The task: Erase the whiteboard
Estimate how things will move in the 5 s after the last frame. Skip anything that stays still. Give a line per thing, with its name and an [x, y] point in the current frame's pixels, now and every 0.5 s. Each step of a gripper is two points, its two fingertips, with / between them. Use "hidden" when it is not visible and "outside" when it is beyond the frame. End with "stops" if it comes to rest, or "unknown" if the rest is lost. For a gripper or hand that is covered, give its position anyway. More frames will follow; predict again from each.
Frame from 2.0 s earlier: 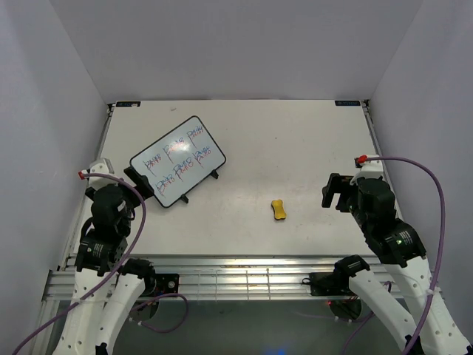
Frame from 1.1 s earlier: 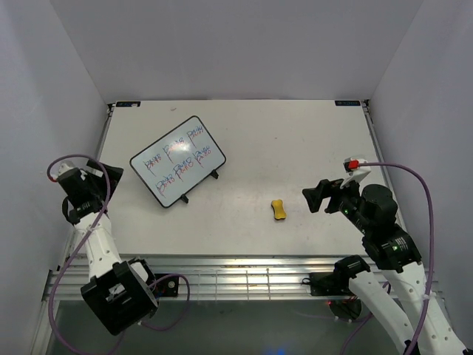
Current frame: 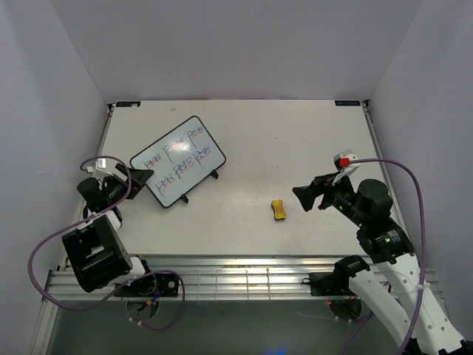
black-framed whiteboard: [178, 161] [178, 161] [178, 161] [178, 161] [178, 161] [178, 161] [179, 160] [184, 161] [200, 166] [203, 192] [209, 214]
robot's left gripper: [145, 180]/[152, 171] [152, 177]/[157, 172] [154, 176]/[158, 173] [154, 176]/[157, 174] [154, 176]/[157, 174] [155, 177]/[157, 176] [158, 175]/[159, 175] [158, 163]/[158, 163] [182, 151]/[183, 152] [180, 197]/[181, 196] [186, 215]/[187, 215]
robot's right gripper: [293, 188]/[314, 177] [293, 191]/[313, 179] [294, 192]/[313, 178] [292, 193]/[312, 179] [292, 193]/[311, 179] [292, 193]/[312, 179] [292, 192]/[312, 178] [290, 192]/[309, 179] [288, 185]/[309, 181] [276, 201]/[295, 198] [270, 205]/[285, 201]

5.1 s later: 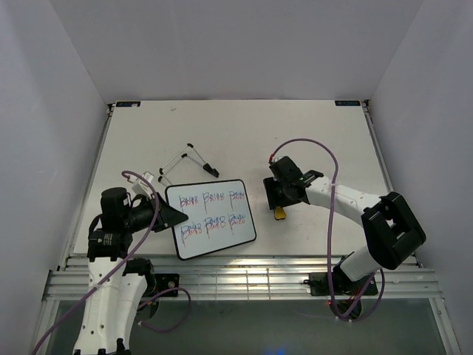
black-framed whiteboard: [211, 219] [212, 222] [212, 222] [217, 213] [222, 209] [226, 213] [227, 216] [228, 219] stops
yellow bone-shaped eraser: [279, 210] [279, 210] [279, 210] [263, 198] [212, 195] [204, 197] [207, 197] [212, 197] [200, 202] [205, 208] [220, 208]
robot's left gripper: [187, 216]/[187, 216] [188, 219]/[189, 219] [188, 219]/[189, 219] [192, 210]/[192, 210] [195, 205]/[196, 205] [200, 209]/[200, 209] stops
robot's right gripper: [270, 205]/[285, 202] [274, 209]/[284, 206] [275, 209]/[283, 207] [263, 198]/[270, 195] [209, 197]/[214, 190] [201, 197]/[205, 191] [211, 195]/[216, 190] [214, 197]/[218, 193] [191, 203]/[195, 197] [208, 216]/[212, 210] [195, 199]/[200, 194]

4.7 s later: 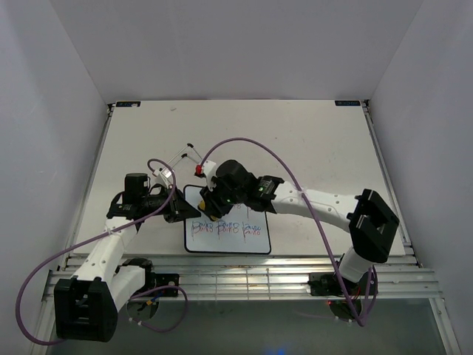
yellow bone-shaped eraser: [208, 211] [231, 205] [243, 204] [213, 211] [218, 211] [231, 210] [217, 208] [214, 203] [239, 203] [251, 208] [246, 210]
robot's right gripper: [205, 212]/[210, 206] [198, 196]/[203, 192] [243, 203]/[248, 201] [205, 214]/[210, 210] [209, 212]/[215, 208] [230, 209]/[236, 206] [216, 210]/[222, 207] [208, 203]/[213, 200] [240, 201]/[245, 200] [249, 209]/[255, 207] [242, 209]/[247, 207]

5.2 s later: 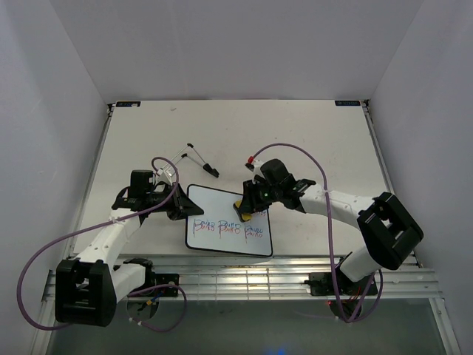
yellow bone-shaped eraser: [243, 211] [251, 209] [259, 208] [236, 214] [249, 213] [252, 216] [244, 215] [252, 208] [259, 206] [252, 206] [249, 211]
robot's right gripper: [239, 210]/[244, 208] [247, 208]/[252, 206] [255, 207]/[260, 206] [231, 213]/[236, 211] [249, 213]/[254, 212] [251, 213]/[256, 212] [231, 213]/[237, 212] [256, 207]/[262, 207] [259, 205]/[264, 205] [241, 208]/[245, 207] [251, 204]/[256, 203]

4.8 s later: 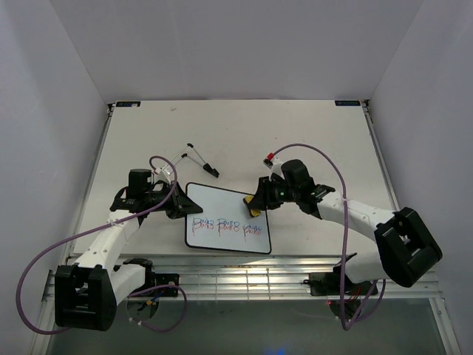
yellow bone-shaped eraser: [252, 206] [243, 222] [202, 225] [190, 228] [195, 224] [211, 219] [217, 217] [213, 223] [210, 224] [202, 227] [190, 231]
robot's right gripper: [248, 205]/[253, 204] [240, 222]/[245, 218] [198, 226]/[202, 220] [188, 230]/[191, 222] [193, 223]/[197, 217] [210, 219]/[214, 213] [214, 219]/[218, 213] [211, 224]/[215, 218] [205, 225]/[209, 219] [202, 227]/[207, 222] [185, 232]/[191, 227]

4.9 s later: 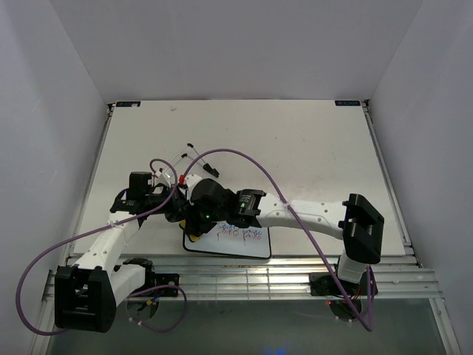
yellow bone-shaped eraser: [190, 231] [194, 229] [199, 227] [213, 222] [222, 222] [215, 230] [239, 228] [222, 234] [211, 237] [247, 230] [262, 227]
robot's right gripper: [186, 232]/[191, 227] [187, 230]/[193, 225] [196, 226]/[202, 222] [218, 219]/[224, 216] [220, 222]/[226, 219] [208, 232]/[213, 228] [239, 228]/[245, 225] [223, 233]/[228, 229] [206, 240]/[211, 235] [246, 229]/[251, 227] [260, 226]/[265, 226]

